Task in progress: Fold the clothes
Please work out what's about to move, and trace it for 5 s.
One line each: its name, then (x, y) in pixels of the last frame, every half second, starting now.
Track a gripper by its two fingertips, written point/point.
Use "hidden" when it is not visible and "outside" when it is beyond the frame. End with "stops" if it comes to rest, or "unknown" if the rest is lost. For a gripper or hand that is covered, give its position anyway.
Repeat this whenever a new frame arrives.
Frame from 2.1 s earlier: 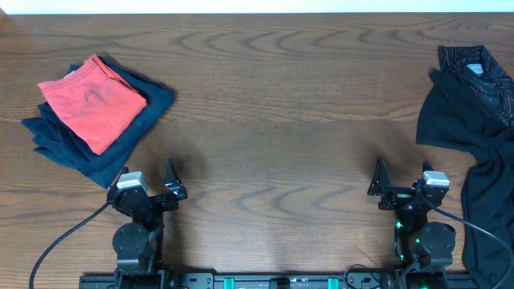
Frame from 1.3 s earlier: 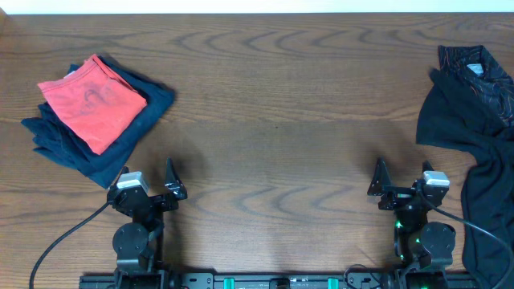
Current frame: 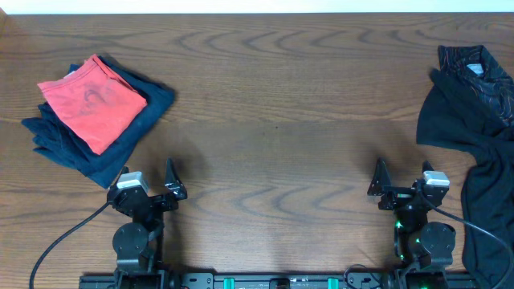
plain black t-shirt: (477, 161) (477, 161) (477, 161) (477, 161) (477, 161) (477, 161) (477, 161) (474, 159) (467, 156) (420, 153) (382, 153)
dark line-patterned jersey: (484, 98) (484, 98) (484, 98) (484, 98) (484, 98) (484, 98) (484, 98) (485, 98) (486, 98) (470, 114) (447, 129)
robot's left gripper: (128, 168)/(169, 159) (128, 168)/(169, 159) (137, 177)/(177, 170) (147, 171)/(187, 166) (156, 173)/(195, 168) (157, 173)/(196, 168) (157, 173)/(196, 168) (157, 173)/(196, 168) (157, 172)/(196, 167) (157, 171)/(196, 166) (161, 165)/(199, 161)
robot's right gripper: (382, 158)/(423, 163) (378, 159)/(419, 162) (377, 168)/(417, 172) (374, 170)/(416, 178) (415, 186)/(452, 210) (447, 207)/(474, 238) (465, 221)/(477, 240) (469, 231)/(469, 231) (439, 185)/(439, 185) (341, 155)/(341, 155) (355, 140)/(371, 140)

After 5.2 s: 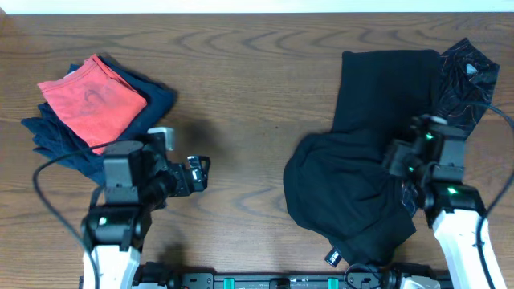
plain black t-shirt: (366, 153) (366, 153) (366, 153) (362, 145) (357, 135) (341, 132) (318, 135) (297, 137) stops
dark line-patterned jersey: (438, 135) (438, 135) (438, 135) (422, 143) (402, 153) (401, 159) (413, 164) (423, 167) (423, 167) (423, 167) (441, 172)
robot's left gripper: (174, 163)/(210, 160) (246, 172)/(277, 175) (291, 190)/(298, 191) (302, 196)/(303, 196) (283, 130)/(284, 130) (271, 129)/(272, 129) (241, 132)/(242, 132) (188, 115)/(189, 115) (213, 157)/(230, 153) (241, 190)/(258, 190) (218, 208)/(239, 203)
robot's right gripper: (390, 145)/(413, 153) (434, 177)/(457, 194) (436, 178)/(459, 196) (434, 180)/(457, 198) (427, 185)/(428, 186) (369, 177)/(372, 179) (382, 172)/(390, 177) (463, 204)/(468, 213) (417, 154)/(426, 160) (376, 174)/(384, 178) (416, 165)/(432, 176)

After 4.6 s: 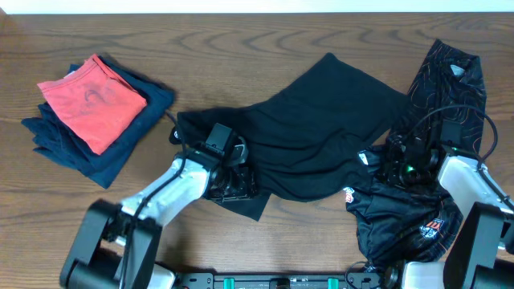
plain black t-shirt: (295, 137) (294, 137) (293, 137) (302, 135) (304, 131) (305, 131) (306, 130) (286, 117) (270, 108) stops
dark line-patterned jersey: (423, 167) (445, 173) (459, 178) stops
robot's left gripper: (239, 194)/(257, 193) (210, 212)/(231, 206) (191, 199)/(217, 186) (204, 151)/(210, 148) (193, 80)/(195, 79) (194, 134)/(219, 123) (226, 186)/(246, 177) (201, 143)/(202, 143) (175, 152)/(205, 134) (216, 166)/(241, 157) (224, 160)/(239, 152)
robot's right gripper: (377, 175)/(386, 179) (436, 173)/(450, 186) (468, 171)/(479, 190) (408, 146)/(424, 157) (402, 150)/(419, 161) (402, 152)/(420, 163) stops

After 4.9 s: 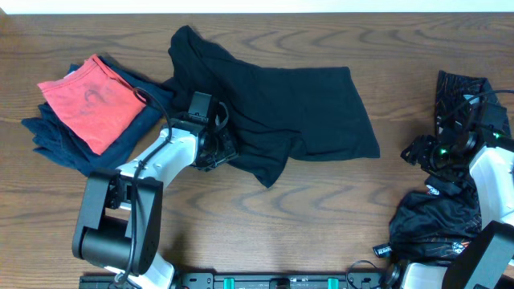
plain black t-shirt: (269, 108) (267, 111) (264, 116) (260, 123) (261, 125) (271, 128) (290, 127) (299, 122) (323, 47) (355, 74) (358, 78)
robot's left gripper: (222, 160)/(239, 152) (230, 163)/(231, 162) (199, 203)/(200, 203) (191, 202)/(192, 202) (191, 201)/(192, 201) (175, 167)/(176, 167) (139, 104)/(140, 104) (165, 47)/(166, 46) outside (153, 49)/(154, 49) (226, 84)/(249, 81)
robot's right gripper: (403, 154)/(421, 165) (402, 154)/(421, 166) (393, 161)/(412, 172) (369, 145)/(389, 156) (362, 140)/(367, 143) (405, 129)/(405, 129) (478, 93)/(478, 93) (458, 72)/(458, 72) outside (467, 72)/(467, 72) (449, 108)/(449, 108)

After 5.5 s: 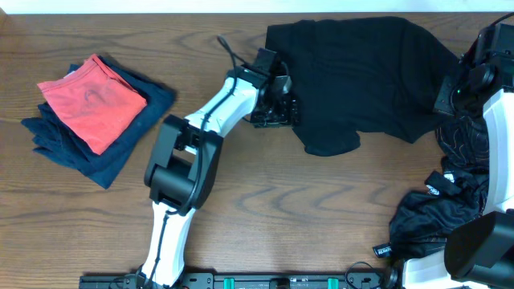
plain black t-shirt: (359, 79) (359, 79) (350, 81) (328, 98) (307, 117) (305, 111) (306, 111) (307, 111) (341, 22) (306, 79) (293, 126)
robot's left gripper: (279, 123)/(301, 123) (308, 129)/(312, 129) (277, 120)/(278, 120) (207, 111)/(208, 111) (201, 150)/(201, 150) (185, 97)/(186, 97) (138, 91)/(139, 91) (181, 11)/(181, 11) outside (180, 122)/(180, 122) (188, 195)/(189, 195)
robot's right gripper: (448, 108)/(448, 108) (448, 109)/(448, 109) (448, 109)/(448, 109) (444, 128)/(444, 128) (434, 154)/(434, 154) (455, 106)/(455, 106) outside (452, 49)/(452, 49) outside (442, 119)/(442, 119) (444, 179)/(444, 179)

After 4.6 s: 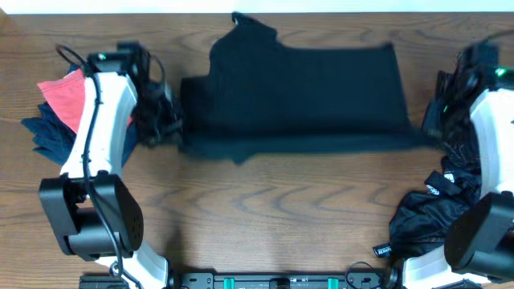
plain black t-shirt: (294, 98) (292, 132) (292, 125) (292, 117) (292, 112) (292, 112) (294, 116) (300, 140) (301, 147) stops
robot's left gripper: (184, 147)/(184, 146) (187, 195)/(188, 194) (182, 142)/(183, 142) (191, 120)/(192, 120) (184, 143)/(202, 135) (179, 160)/(198, 153) (180, 159)/(197, 152) (185, 181)/(194, 177) (172, 154)/(200, 144) (196, 91)/(221, 84) (233, 87)/(255, 83)
robot's right gripper: (437, 141)/(437, 141) (445, 182)/(445, 182) (428, 143)/(428, 143) (422, 116)/(426, 118) (418, 123)/(428, 128) (400, 140)/(412, 146) (404, 150)/(404, 150) (431, 182)/(431, 182) (424, 162)/(435, 169) (410, 137)/(426, 145) (402, 144)/(418, 150)

